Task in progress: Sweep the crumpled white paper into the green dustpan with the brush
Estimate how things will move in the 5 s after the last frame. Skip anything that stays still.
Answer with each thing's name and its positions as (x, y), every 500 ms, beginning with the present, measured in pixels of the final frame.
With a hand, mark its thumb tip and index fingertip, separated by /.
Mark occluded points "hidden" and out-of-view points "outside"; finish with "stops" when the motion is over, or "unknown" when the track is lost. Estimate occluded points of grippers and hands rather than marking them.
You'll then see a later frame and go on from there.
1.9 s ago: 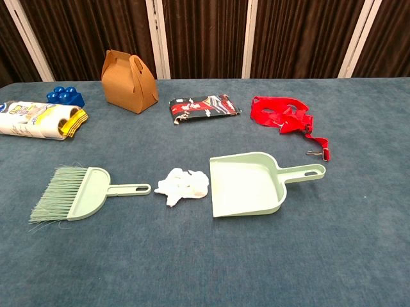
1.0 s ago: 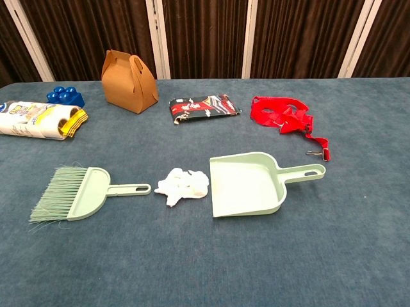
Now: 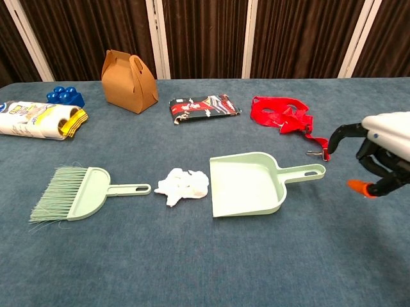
green dustpan: (254, 184) (254, 184) (254, 184) (259, 178) (257, 183) (257, 184) (254, 186) (264, 176) (272, 171) (275, 171) (277, 171)
left robot hand: outside outside outside outside outside outside outside outside (46, 157)/(60, 129) (89, 175)/(99, 153) (110, 190)/(119, 171)
right robot hand: (348, 183)/(330, 152) (313, 181)/(300, 156) (293, 184)/(283, 162) (299, 185)/(290, 163) (305, 181)/(296, 159) (308, 180)/(300, 164) (306, 181)/(300, 166) (316, 168)/(309, 153) (323, 164)/(316, 149) (326, 163)/(319, 149) (328, 163)/(321, 149)

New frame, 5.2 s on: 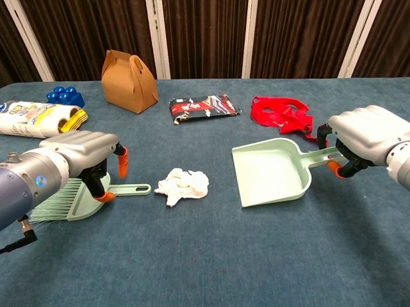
green hand brush: (82, 193) (82, 194) (94, 186) (124, 179) (174, 172) (215, 155) (233, 124) (193, 128) (208, 148) (247, 153) (256, 130)
green dustpan: (278, 171) (279, 174) (278, 174) (275, 175) (273, 177) (273, 178) (276, 178) (276, 180) (276, 181) (278, 181) (282, 180)
crumpled white paper: (183, 185) (183, 185) (183, 185) (183, 185) (184, 185) (208, 179) (227, 177) (228, 181) (231, 183) (256, 187) (272, 187)
left robot hand: (114, 196)/(122, 177) (116, 203)/(123, 184) (126, 189)/(129, 174) (153, 177)/(154, 161) (198, 162)/(196, 144) (239, 141)/(235, 123) (253, 110)/(248, 90) (210, 116)/(207, 97) (226, 137)/(223, 119) (266, 144)/(263, 124) (275, 120)/(269, 99)
right robot hand: (329, 164)/(322, 150) (331, 168)/(324, 153) (329, 166)/(322, 152) (327, 165)/(319, 151) (326, 164)/(318, 150) (325, 166)/(318, 152) (329, 166)/(321, 152) (328, 169)/(321, 155) (329, 172)/(321, 158) (330, 171)/(322, 157) (335, 169)/(327, 156)

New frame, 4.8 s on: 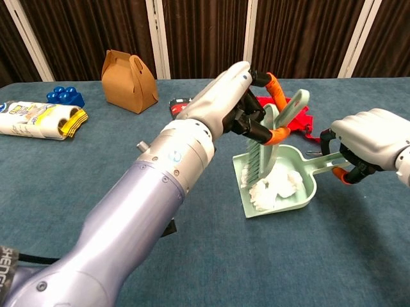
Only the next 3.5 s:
green hand brush: (269, 139) (235, 115) (168, 72) (132, 61) (107, 112) (100, 157) (117, 189) (122, 194)
left robot hand: (288, 131)/(283, 111) (252, 102)/(246, 81) (180, 62)/(174, 39) (143, 52)/(142, 31) (105, 109)/(113, 93) (94, 167)/(126, 129) (96, 154)/(138, 85) (20, 135)/(56, 40)
right robot hand: (334, 169)/(326, 155) (337, 169)/(327, 154) (343, 169)/(317, 130) (357, 166)/(326, 122) (365, 160)/(332, 115) (367, 159)/(334, 114) (369, 156)/(335, 110) (385, 157)/(349, 106)

